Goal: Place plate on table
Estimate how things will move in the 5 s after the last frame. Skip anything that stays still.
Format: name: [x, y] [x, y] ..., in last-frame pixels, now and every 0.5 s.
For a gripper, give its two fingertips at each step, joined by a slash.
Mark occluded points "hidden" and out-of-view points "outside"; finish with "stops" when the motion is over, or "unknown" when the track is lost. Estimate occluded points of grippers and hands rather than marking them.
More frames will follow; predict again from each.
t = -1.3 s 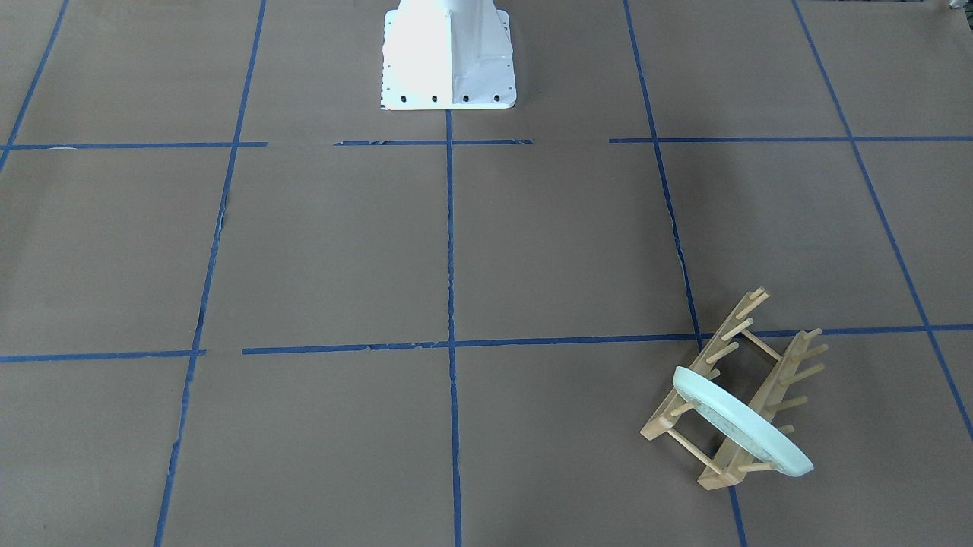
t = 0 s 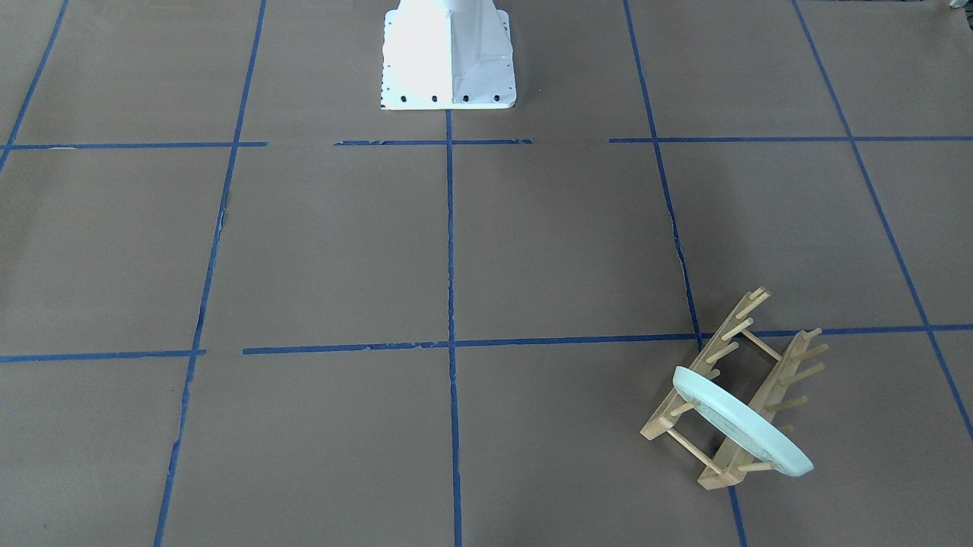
light blue plate: [740, 421] [740, 421] [740, 421] [740, 421] [740, 421] [746, 412] [760, 392] [773, 372] [740, 334] [656, 276] [578, 222]
robot's left gripper: outside outside/[971, 303] [897, 360]/[896, 380] [791, 396]/[807, 427] [765, 415]/[779, 447] [764, 427]/[773, 449] [768, 438]/[768, 439] [824, 416]/[825, 417] [753, 333]/[753, 333] [566, 265]/[565, 266] [534, 249]/[533, 249]

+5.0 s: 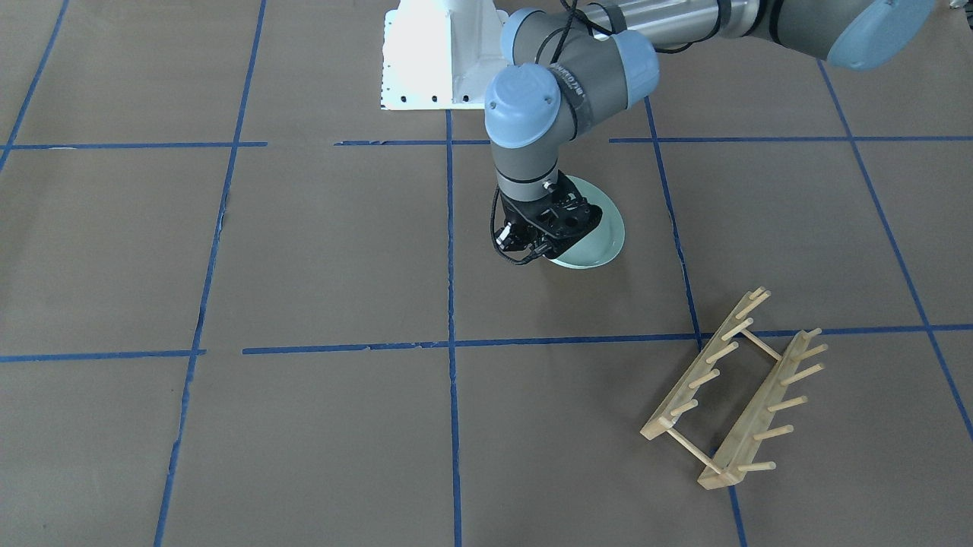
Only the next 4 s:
robot's left gripper: [535, 248]/[534, 249] [541, 254]/[540, 255] [563, 229]/[529, 247] [691, 243]/[624, 250] outside/[900, 245] outside outside stops

